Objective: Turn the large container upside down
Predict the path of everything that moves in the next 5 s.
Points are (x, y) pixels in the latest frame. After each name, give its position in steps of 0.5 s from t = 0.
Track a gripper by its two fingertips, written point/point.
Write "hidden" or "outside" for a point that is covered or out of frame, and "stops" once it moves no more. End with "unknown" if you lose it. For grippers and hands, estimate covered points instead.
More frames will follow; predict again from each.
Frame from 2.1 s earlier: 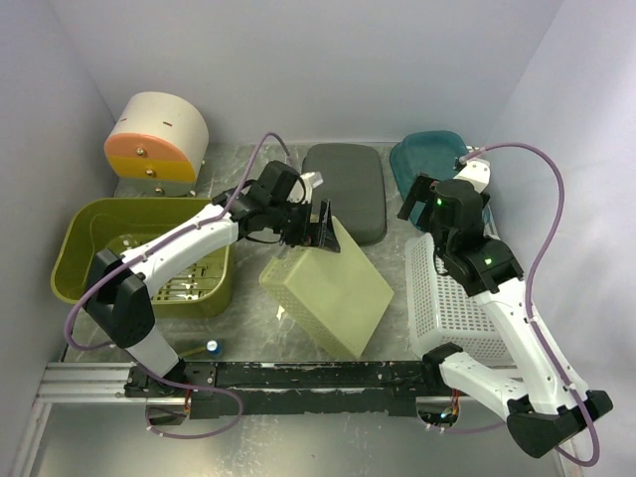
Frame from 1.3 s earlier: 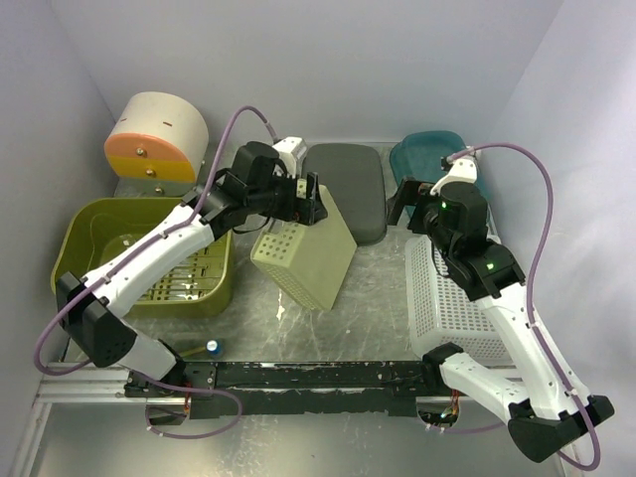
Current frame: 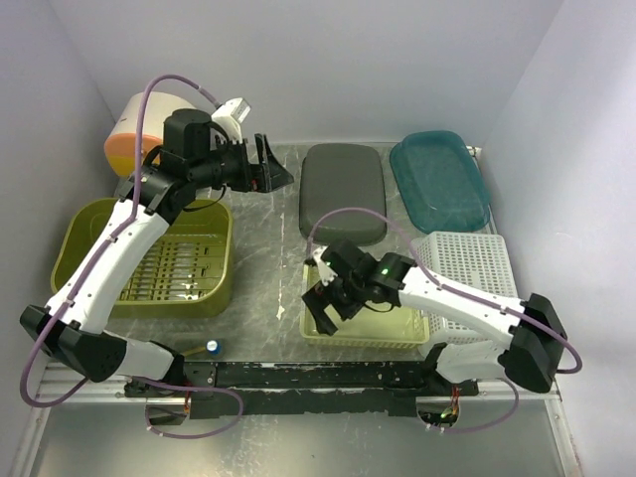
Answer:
large olive-green tub: (147, 256) (147, 256) (147, 256) (147, 256) (147, 256) (147, 256) (147, 256) (143, 256) (141, 247) (198, 208) (240, 202)
pale green perforated basket: (366, 302) (364, 309) (323, 291) (303, 288) (334, 302) (363, 295) (378, 299) stops
robot's left gripper: (264, 175)/(291, 177) (262, 180)/(290, 182) (243, 160)/(274, 160) (225, 152)/(259, 147) (229, 159)/(263, 155) (213, 187)/(249, 180) (163, 215)/(189, 194) (161, 207)/(167, 200) (168, 194)/(168, 193) (206, 167)/(207, 167) (247, 170)/(247, 170)
robot's right gripper: (319, 330)/(343, 307) (321, 335)/(324, 332) (288, 272)/(289, 272) (292, 249)/(292, 250) (347, 234)/(354, 246) (388, 240)/(420, 254) (393, 236)/(427, 248) (390, 239)/(424, 250) (386, 239)/(419, 250) (386, 237)/(419, 248) (387, 230)/(420, 241)

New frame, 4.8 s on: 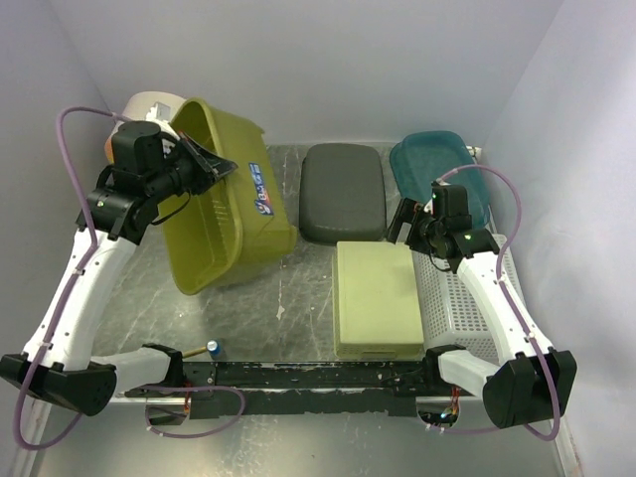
large olive-green tub: (225, 197) (272, 215) (277, 234) (259, 240) (257, 241) (257, 241) (256, 241) (255, 241) (254, 238) (237, 231) (228, 228)
robot's left gripper: (234, 165)/(235, 165) (271, 190)/(271, 190) (256, 208)/(256, 208) (219, 220)/(216, 209) (195, 224)/(203, 205) (220, 185)/(251, 180) (234, 204)/(262, 203) (210, 205)/(244, 202) (227, 208)/(228, 208) (199, 200)/(199, 200) (200, 199)/(200, 199)
robot's right gripper: (386, 234)/(419, 245) (388, 228)/(422, 239) (390, 227)/(424, 238) (391, 230)/(424, 240) (389, 229)/(423, 240) (381, 226)/(413, 237) (380, 226)/(412, 237) (379, 226)/(410, 236) (379, 227)/(410, 237) (322, 241)/(341, 246) (247, 271)/(252, 258)

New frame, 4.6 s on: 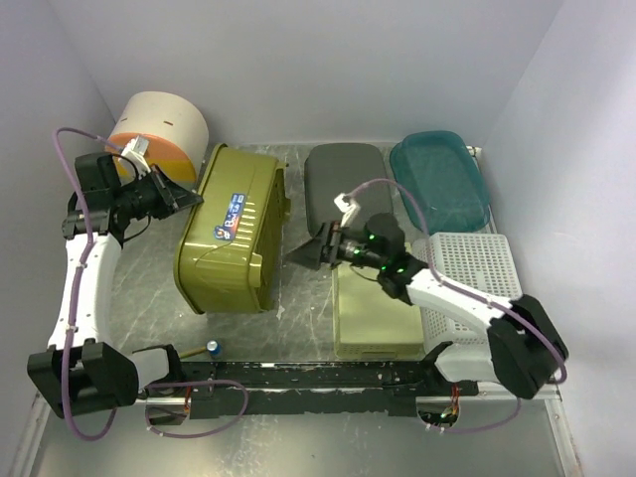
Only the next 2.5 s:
large olive-green tub: (232, 230) (227, 227) (228, 226) (247, 230) (246, 233) (248, 236)
robot's left gripper: (199, 199)/(199, 199) (199, 199)/(199, 199) (192, 195)/(192, 194) (189, 240)/(189, 239) (154, 226)/(183, 209) (198, 183)/(232, 178)
robot's right gripper: (286, 255)/(300, 252) (241, 273)/(246, 264) (234, 258)/(235, 258) (216, 242)/(217, 241) (202, 264)/(228, 248) (360, 193)/(399, 198)

